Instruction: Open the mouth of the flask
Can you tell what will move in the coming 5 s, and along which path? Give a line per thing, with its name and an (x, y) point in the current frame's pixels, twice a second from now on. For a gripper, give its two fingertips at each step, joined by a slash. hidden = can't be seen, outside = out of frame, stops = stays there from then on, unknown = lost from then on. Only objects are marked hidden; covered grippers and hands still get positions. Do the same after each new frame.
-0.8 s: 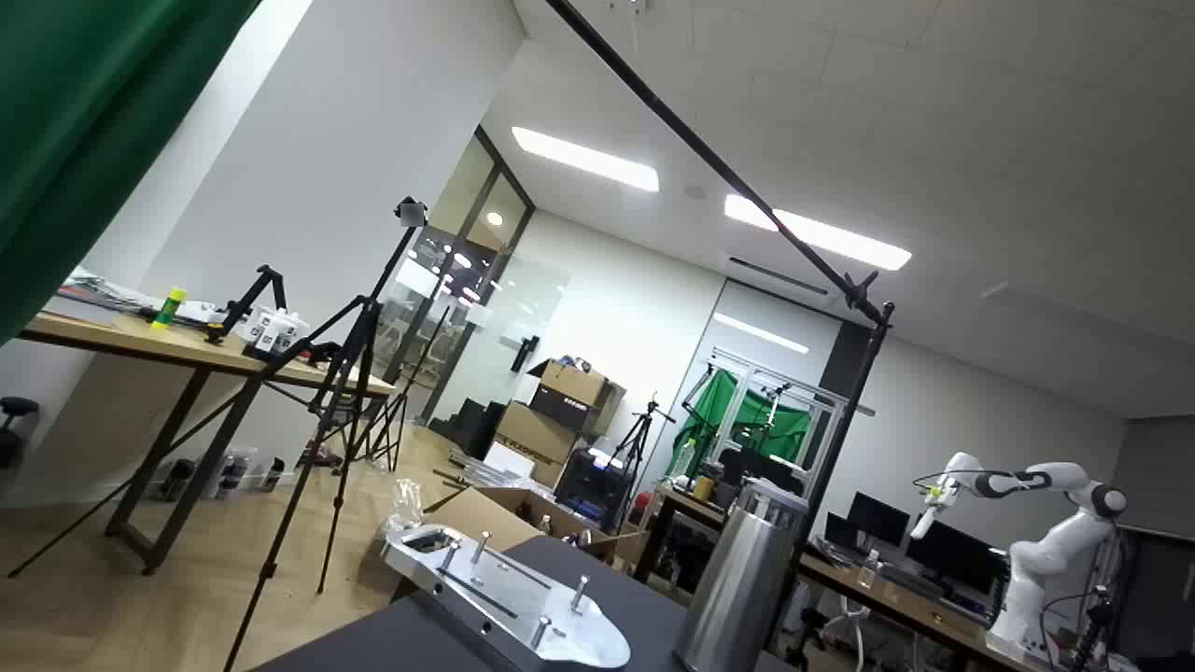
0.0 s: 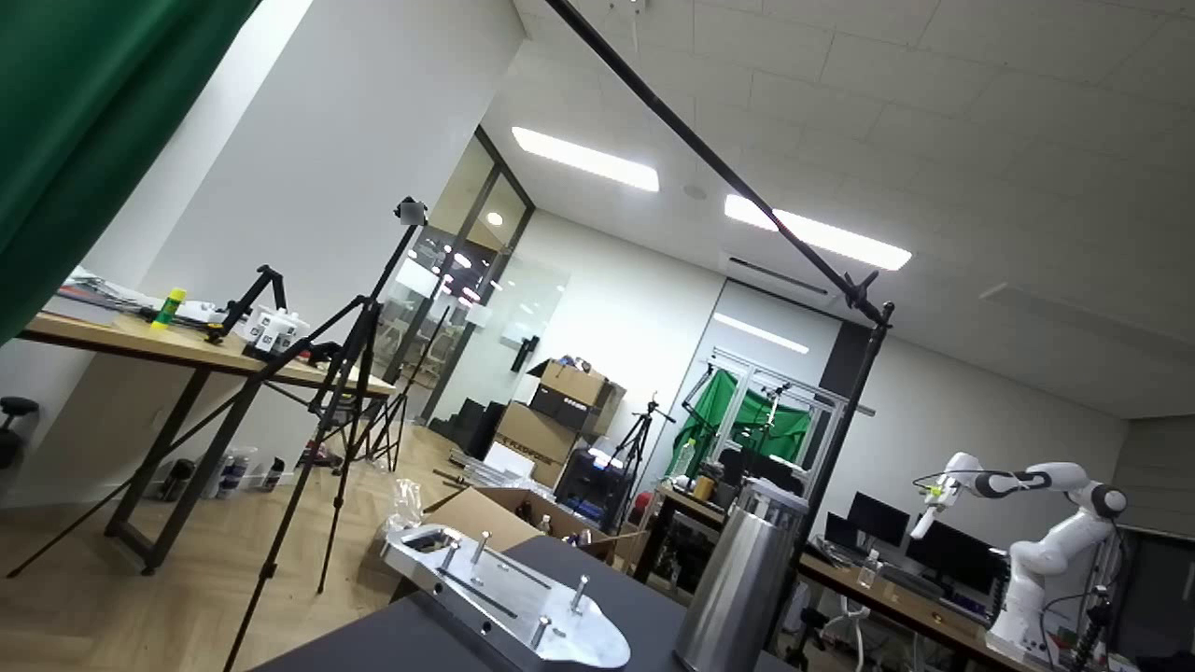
gripper: outside outside (1057, 456)/(1037, 448) (956, 452)/(956, 451) (956, 452)/(955, 451) (872, 429)/(871, 428) (783, 430)/(783, 430) (761, 445)/(761, 444) (765, 469)/(765, 469) (761, 473)/(760, 473) (764, 481)/(764, 481)

